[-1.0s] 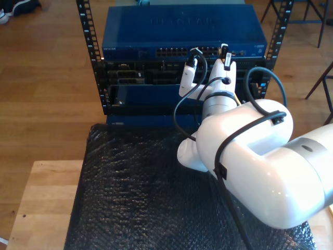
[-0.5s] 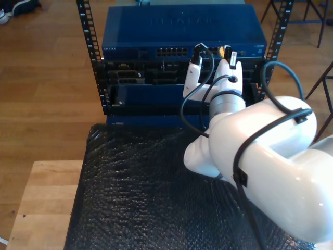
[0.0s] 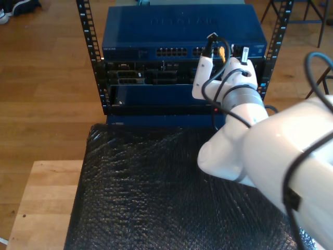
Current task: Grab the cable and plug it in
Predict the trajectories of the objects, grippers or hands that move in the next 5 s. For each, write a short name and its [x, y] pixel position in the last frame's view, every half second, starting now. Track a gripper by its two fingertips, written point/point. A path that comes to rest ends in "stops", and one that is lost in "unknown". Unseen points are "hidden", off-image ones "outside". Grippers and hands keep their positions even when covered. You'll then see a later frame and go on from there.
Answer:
robot's right gripper: [229, 77]/[237, 51] [258, 82]/[269, 53] [313, 84]/[321, 50] outside outside outside outside outside outside outside outside

